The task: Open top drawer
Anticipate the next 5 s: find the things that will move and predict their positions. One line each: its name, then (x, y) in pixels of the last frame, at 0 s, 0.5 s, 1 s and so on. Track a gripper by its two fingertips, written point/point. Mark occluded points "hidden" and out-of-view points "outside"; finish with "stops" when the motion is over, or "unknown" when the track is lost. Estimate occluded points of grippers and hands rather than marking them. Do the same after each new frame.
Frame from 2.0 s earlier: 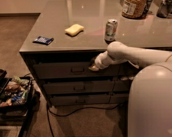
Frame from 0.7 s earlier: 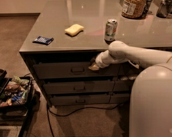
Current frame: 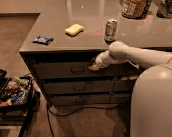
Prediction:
grey top drawer: (76, 69) (76, 69) (76, 69) (76, 69) (76, 69) (76, 69) (76, 69) (76, 70) (76, 71) (76, 73) (76, 73)
white robot gripper: (91, 60)/(89, 67) (91, 60)/(89, 67) (91, 60)/(89, 67) (91, 60)/(89, 67) (91, 60)/(88, 68) (91, 60)/(89, 68) (91, 60)/(88, 68) (90, 62)/(88, 70) (90, 64)/(87, 72) (90, 65)/(87, 74) (90, 66)/(86, 75)

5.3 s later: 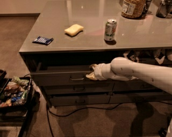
grey top drawer: (76, 74) (76, 75) (76, 77) (76, 79) (76, 81) stops
white robot gripper: (90, 67)/(86, 76) (90, 68)/(85, 79) (89, 71)/(83, 87) (89, 72)/(80, 100) (89, 74)/(79, 104) (89, 74)/(80, 105) (90, 73)/(84, 106) (91, 71)/(87, 105) (92, 69)/(89, 104) (93, 68)/(91, 103) (96, 67)/(94, 103)

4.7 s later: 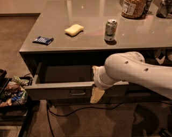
white robot gripper: (93, 67)/(92, 102) (97, 67)/(95, 103) (98, 69)/(95, 102) (96, 74)/(95, 97) (95, 82)/(94, 88) (95, 82)/(94, 87) (95, 82)/(95, 86) (95, 80)/(95, 84) (95, 77)/(95, 80) (96, 77)/(96, 80) (96, 76)/(96, 79)

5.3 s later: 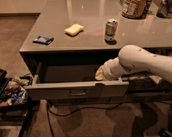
grey top drawer: (76, 81) (76, 81) (76, 81) (76, 81) (76, 81) (76, 81) (76, 82) (77, 83) (77, 86) (77, 88) (77, 88)
white robot gripper: (96, 75)/(95, 78) (95, 70)/(95, 74) (96, 68)/(96, 71) (96, 69)/(96, 73) (97, 74)/(96, 77) (97, 77)/(97, 80) (97, 77)/(96, 80) (96, 79)/(96, 82) (95, 83)/(95, 86) (94, 85)/(94, 88) (94, 85)/(94, 88)

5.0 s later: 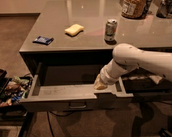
grey top drawer: (77, 88) (77, 88) (77, 88) (77, 88) (77, 88) (77, 89) (77, 89) (77, 91) (77, 93) (77, 95) (77, 95)
white robot gripper: (94, 85)/(94, 88) (94, 85)/(94, 88) (94, 84)/(94, 87) (94, 83)/(94, 86) (94, 85)/(94, 88) (95, 87)/(95, 91) (95, 90)/(96, 93) (96, 93)/(96, 96) (96, 97)/(96, 100) (95, 100)/(96, 103) (95, 99)/(95, 103)

